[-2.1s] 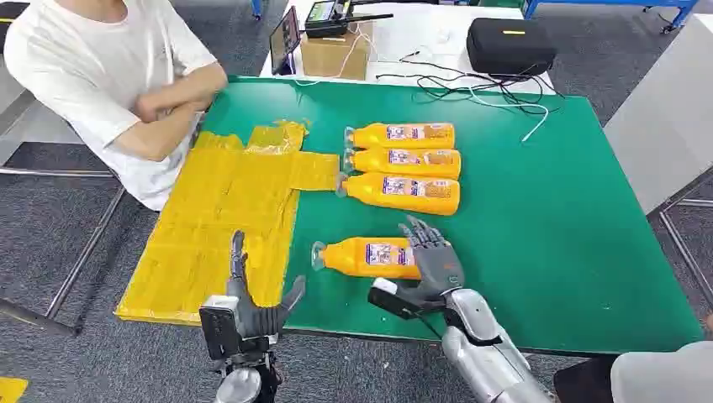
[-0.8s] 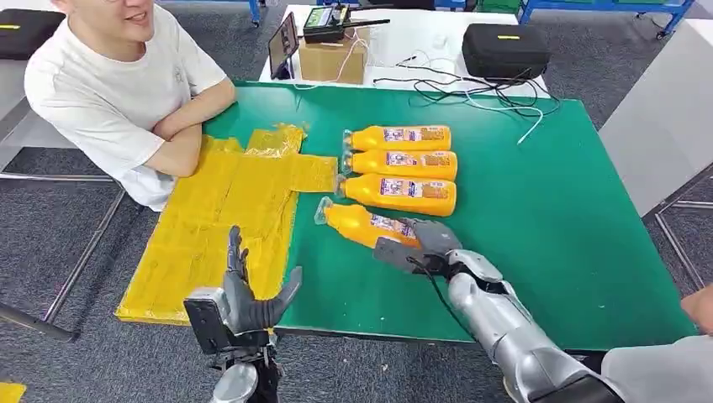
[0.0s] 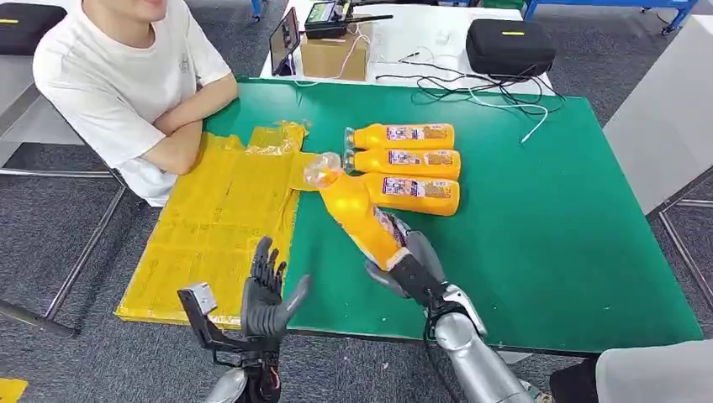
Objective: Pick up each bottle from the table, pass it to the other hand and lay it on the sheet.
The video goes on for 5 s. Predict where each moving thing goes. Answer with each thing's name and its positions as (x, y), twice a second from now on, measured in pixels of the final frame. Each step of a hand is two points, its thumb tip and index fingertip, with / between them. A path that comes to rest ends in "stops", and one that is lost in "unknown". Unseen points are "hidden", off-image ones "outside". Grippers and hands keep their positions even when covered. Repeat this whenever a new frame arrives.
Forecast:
orange detergent bottle: (361, 218) (293, 271) (279, 278) (265, 286) (253, 279) (242, 269) (231, 258) (233, 252) (239, 248) (242, 230) (239, 193)
orange detergent bottle: (401, 193) (401, 193) (401, 193) (401, 193) (404, 206) (408, 222) (411, 238) (414, 254) (416, 269) (416, 278) (415, 277)
left robot hand: (306, 277)/(266, 238) (325, 289)/(284, 237) (310, 294)/(279, 242) (294, 299)/(274, 247) (279, 293)/(264, 243) (265, 284)/(254, 238) (250, 276)/(243, 232) (260, 263)/(251, 221) (276, 249)/(265, 210) (293, 252)/(276, 210) (313, 281)/(285, 228)
right robot hand: (368, 265)/(388, 215) (330, 312)/(317, 252) (316, 322)/(311, 250) (301, 333)/(305, 249) (326, 331)/(330, 242) (361, 325)/(362, 235) (395, 320)/(395, 227) (403, 313)/(402, 222) (403, 306)/(403, 217) (405, 308)/(407, 223) (410, 323)/(415, 247)
human hand (seated person's right) on the left: outside (192, 117)/(205, 115) (202, 109)/(217, 112) (212, 101)/(228, 109) (257, 133)/(273, 146) (311, 175)/(326, 193) (365, 216)/(379, 240) (313, 214)/(326, 235) (234, 200)/(246, 216) (190, 183)/(201, 196) (198, 160)/(207, 175)
human hand (seated person's left) on the right: (154, 125)/(162, 137) (145, 127)/(138, 148) (158, 131)/(152, 162) (172, 135)/(167, 175) outside outside outside outside outside (175, 92)/(187, 101) (175, 70)/(181, 84)
human hand with red bead bracelet: outside outside outside (709, 235)/(700, 242) (670, 231)/(656, 238) (621, 226)/(602, 233) (572, 220)/(548, 228) (611, 179)/(587, 188) (671, 128)/(650, 140) (707, 98)/(687, 111) outside

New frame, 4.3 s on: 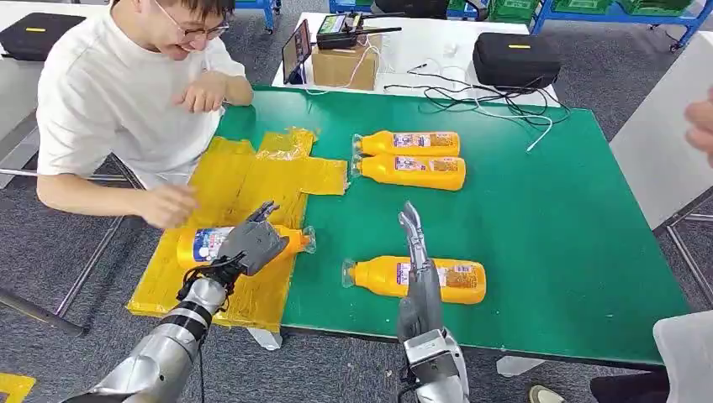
orange detergent bottle: (243, 245) (240, 208) (238, 171) (236, 149) stops
orange detergent bottle: (417, 278) (416, 277) (415, 277) (414, 274) (414, 274) (414, 276) (414, 275) (417, 272) (427, 266) (423, 260) (420, 253)
left robot hand: (285, 240)/(273, 203) (305, 269)/(282, 221) (325, 298)/(290, 239) (338, 315)/(296, 250) (339, 315)/(297, 250) (339, 320)/(300, 253) (343, 326)/(307, 257) (348, 335)/(319, 262) (358, 353)/(335, 272) (351, 347)/(328, 271) (344, 342)/(322, 269)
right robot hand: (403, 302)/(403, 214) (408, 317)/(412, 238) (414, 332)/(420, 262) (422, 333)/(425, 271) (426, 314)/(420, 254) (423, 307)/(421, 247) (422, 308)/(424, 248) (428, 297)/(432, 247) (436, 293)/(442, 249) (432, 290)/(442, 241) (429, 287)/(442, 233)
human hand (seated person's right) on the left: (187, 191)/(198, 205) (195, 169)/(205, 184) (203, 147)/(211, 163) (207, 134)/(216, 150) stops
human hand (seated person's left) on the right: (175, 101)/(189, 108) (175, 79)/(183, 91) (175, 56)/(177, 74) (175, 37)/(175, 58) (179, 21)/(181, 40) (178, 19)/(180, 36) (178, 23)/(178, 41) (180, 20)/(180, 39) (183, 21)/(183, 38) (180, 23)/(180, 42) (177, 26)/(178, 45)

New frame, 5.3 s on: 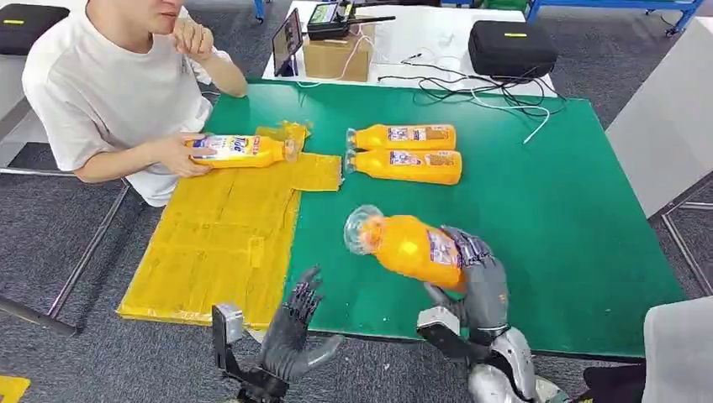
orange detergent bottle: (418, 249) (358, 257) (299, 265) (292, 274) (293, 275) (292, 272) (266, 257) (232, 235) (202, 215) (224, 231) (234, 236)
orange detergent bottle: (404, 164) (404, 164) (404, 164) (404, 164) (412, 233) (415, 281) (415, 286) stops
left robot hand: (340, 338)/(317, 268) (339, 332)/(306, 265) (338, 326)/(295, 262) (332, 308)/(290, 239) (328, 301)/(289, 239) (327, 298)/(287, 240) (302, 279)/(252, 237) (264, 256)/(223, 218) (226, 237)/(209, 189) (245, 249)/(232, 204) (267, 251)/(248, 202)
right robot hand: (427, 285)/(442, 228) (374, 292)/(383, 235) (321, 298)/(323, 242) (309, 314)/(313, 255) (309, 315)/(314, 255) (313, 317)/(314, 248) (327, 317)/(328, 239) (350, 303)/(351, 228) (375, 281)/(375, 214) (371, 280)/(367, 216) (376, 277)/(373, 218)
human hand (seated person's right) on the left: (205, 136)/(216, 151) (233, 132)/(253, 139) (262, 129)/(291, 126) (377, 136)/(400, 151) (383, 206)/(407, 214) (381, 226)/(405, 234) (269, 168)/(285, 180) (182, 128)/(194, 137) (163, 110)/(177, 116) (175, 103)/(188, 109) (175, 106)/(189, 116)
human hand (seated person's left) on the right: (175, 28)/(176, 48) outside outside (178, 155)/(176, 170) outside outside outside outside (179, 136)/(178, 157) (179, 136)/(178, 161) (182, 139)/(180, 163)
human hand with red bead bracelet: outside outside outside outside outside outside (651, 226)/(631, 278) (626, 209)/(599, 246) (585, 181)/(546, 191) (607, 201)/(548, 222) (632, 197)/(559, 227)

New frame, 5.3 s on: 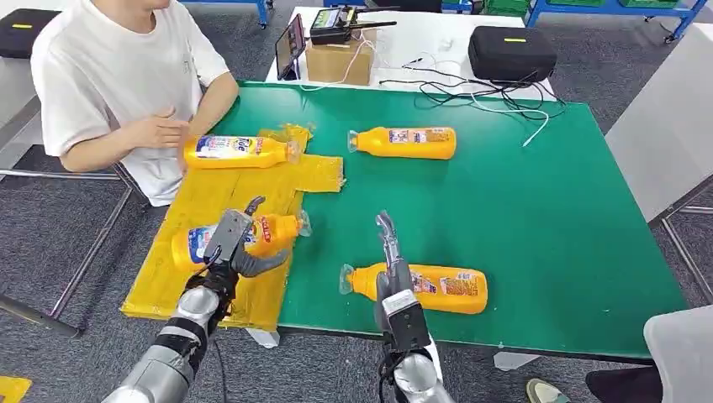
orange detergent bottle: (238, 239) (245, 241) (242, 221) (234, 186) (230, 172) stops
orange detergent bottle: (414, 287) (414, 287) (416, 280) (420, 269) (421, 265) (426, 264) (429, 256) (431, 237) (417, 225) (340, 251) (263, 278)
left robot hand: (285, 254)/(263, 198) (271, 241)/(215, 176) (255, 244)/(183, 176) (238, 257)/(162, 190) (233, 262)/(156, 197) (246, 266)/(186, 204) (261, 268)/(209, 209) (292, 297)/(247, 228) (319, 325)/(283, 245) (317, 317)/(287, 242) (315, 310)/(291, 239)
right robot hand: (381, 275)/(379, 218) (360, 297)/(376, 231) (374, 305)/(393, 238) (412, 303)/(424, 242) (433, 301)/(444, 240) (452, 297)/(465, 246) (461, 289)/(473, 245) (452, 281)/(474, 237) (432, 278)/(460, 230) (380, 300)/(394, 242) (328, 322)/(327, 253)
human hand (seated person's right) on the left: (174, 109)/(189, 125) (185, 201)/(187, 230) (191, 214)/(192, 243) (193, 174)/(203, 194) (192, 154)/(210, 176) (196, 157)/(211, 171) (196, 158)/(210, 171) (194, 158)/(207, 170) stops
human hand (seated person's left) on the right: (185, 141)/(183, 165) (181, 139)/(180, 163) (196, 136)/(193, 158) (223, 133)/(217, 149) (234, 131)/(228, 148) (235, 130)/(228, 148) (234, 130)/(228, 149) (231, 129)/(227, 149) stops

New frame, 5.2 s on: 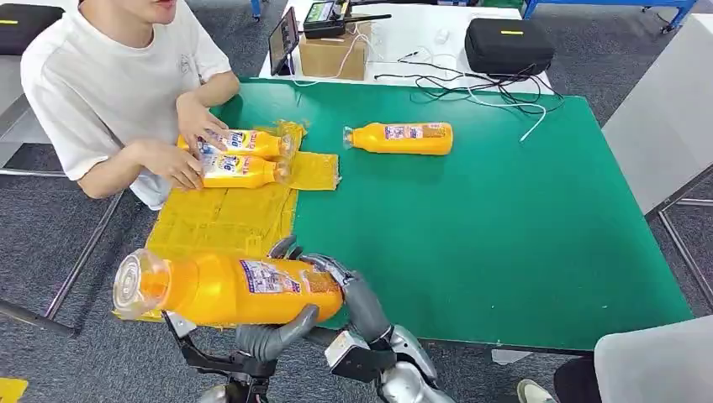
orange detergent bottle: (232, 288) (261, 277) (290, 265) (268, 253) (232, 242) (235, 232) (266, 252) (272, 252) (230, 215) (218, 202) (216, 198)
orange detergent bottle: (402, 139) (402, 139) (402, 139) (407, 172) (412, 214) (405, 272) (407, 269) (409, 272) (409, 272) (407, 269) (406, 267)
left robot hand: (314, 307)/(293, 238) (307, 301)/(282, 239) (300, 295)/(272, 239) (265, 282)/(241, 234) (223, 267)/(206, 227) (236, 252)/(211, 207) (258, 283)/(244, 220) (242, 239)/(183, 186) (218, 231)/(133, 176) (216, 229)/(127, 174) (220, 227)/(129, 171)
right robot hand: (308, 331)/(301, 257) (322, 348)/(316, 279) (337, 365)/(331, 302) (360, 355)/(353, 284) (384, 337)/(375, 257) (390, 330)/(382, 255) (393, 332)/(387, 255) (378, 344)/(384, 261) (394, 329)/(412, 261) (406, 314)/(421, 251) (415, 301)/(423, 239)
human hand (seated person's right) on the left: (189, 156)/(204, 168) (236, 137)/(253, 143) (283, 117)/(302, 117) (332, 155)/(355, 155) (382, 207)/(409, 208) (370, 254)/(405, 260) (363, 254)/(407, 257) (286, 232)/(308, 246) (216, 194)/(224, 216) (204, 181)/(208, 203) (205, 177)/(205, 196)
human hand (seated person's left) on the right: (227, 127)/(225, 148) (217, 119)/(210, 137) (207, 112)/(196, 126) outside outside outside outside (230, 131)/(224, 153) stops
human hand with red bead bracelet: outside outside (632, 198)/(574, 214) (605, 204)/(549, 222) (573, 212)/(518, 232) (646, 181)/(589, 194) (710, 129)/(696, 138) outside outside outside outside

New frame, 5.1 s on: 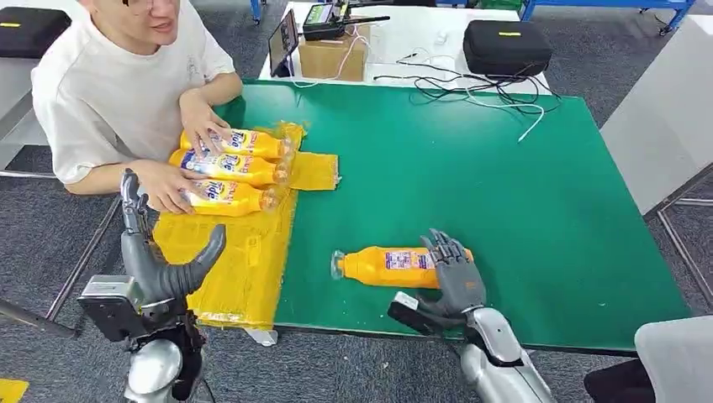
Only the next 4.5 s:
orange detergent bottle: (405, 266) (400, 260) (401, 249) (399, 246) (402, 226) (380, 224) (332, 254) (304, 281) (288, 282) (280, 266)
left robot hand: (221, 226)/(129, 170) (235, 225)/(155, 168) (244, 228)/(171, 171) (250, 231)/(180, 172) (297, 261)/(236, 202) (347, 302)/(299, 242) (365, 328)/(324, 261) (349, 317)/(308, 244) (336, 305)/(288, 241) (324, 291)/(267, 248)
right robot hand: (417, 298)/(423, 237) (410, 282)/(420, 225) (410, 270)/(420, 229) (409, 267)/(419, 230) (398, 257)/(427, 222) (371, 263)/(406, 219) (337, 292)/(354, 232) (321, 312)/(319, 255) (322, 329)/(308, 267) (333, 343)/(312, 271)
human hand (seated person's right) on the left: (205, 176)/(205, 195) (205, 177)/(207, 197) (207, 178)/(208, 198) (206, 178)/(208, 197) (206, 177)/(208, 195) (204, 176)/(208, 194) (190, 185)/(194, 202) (165, 207)/(160, 222) (152, 211)/(145, 224) (148, 202)/(143, 213)
human hand (seated person's left) on the right: (228, 128)/(223, 150) (228, 130)/(224, 152) (231, 131)/(226, 153) (230, 131)/(225, 153) (228, 127)/(223, 149) (228, 123)/(223, 146) (217, 127)/(211, 151) (189, 138)/(178, 163) (179, 143)/(165, 167) (179, 143)/(165, 167)

